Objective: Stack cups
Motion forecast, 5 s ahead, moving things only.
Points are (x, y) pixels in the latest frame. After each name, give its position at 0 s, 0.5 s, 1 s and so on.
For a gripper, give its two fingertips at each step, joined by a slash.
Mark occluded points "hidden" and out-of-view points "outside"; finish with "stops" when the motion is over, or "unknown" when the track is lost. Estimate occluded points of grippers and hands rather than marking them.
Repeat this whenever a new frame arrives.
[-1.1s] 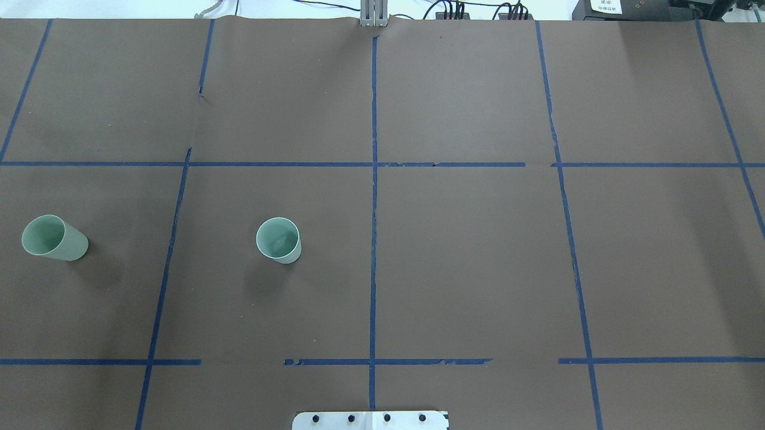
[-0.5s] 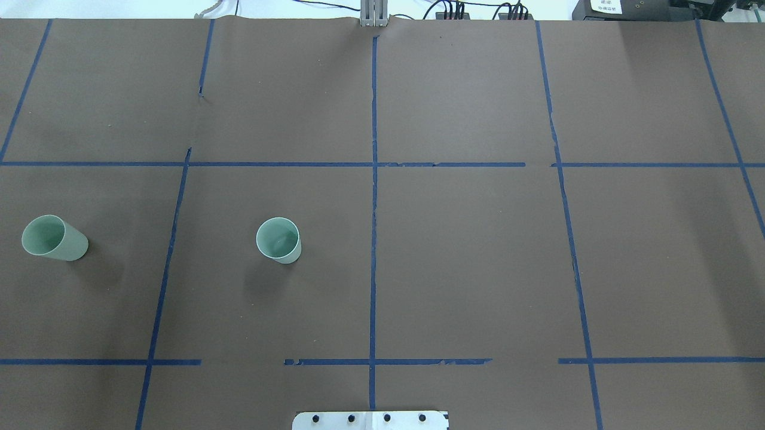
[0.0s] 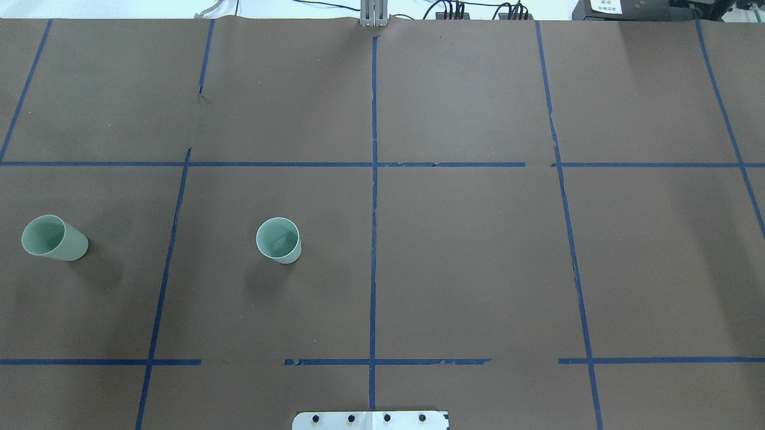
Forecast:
mint green cup: (55, 238) (55, 238) (55, 238) (55, 238) (58, 235) (74, 218) (106, 206) (180, 209) (253, 211) (271, 225) (275, 238)
robot's left gripper: outside outside outside/(6, 207) outside/(43, 225) (22, 235)/(43, 234) (39, 225)/(41, 225) (83, 193)/(84, 193) (197, 185)/(199, 185) (240, 215)/(242, 214) (246, 226)/(248, 225) (232, 235)/(262, 222)

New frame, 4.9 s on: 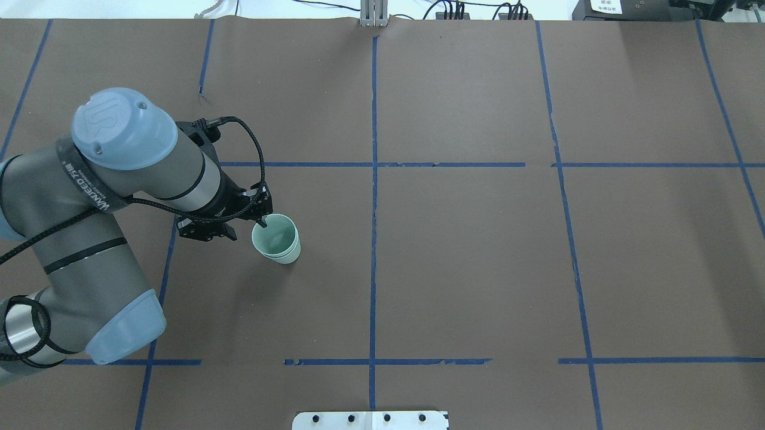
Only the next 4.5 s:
robot's left gripper: (235, 234)/(260, 224) (196, 230)/(247, 215) (73, 187)/(126, 189) outside outside outside outside stops

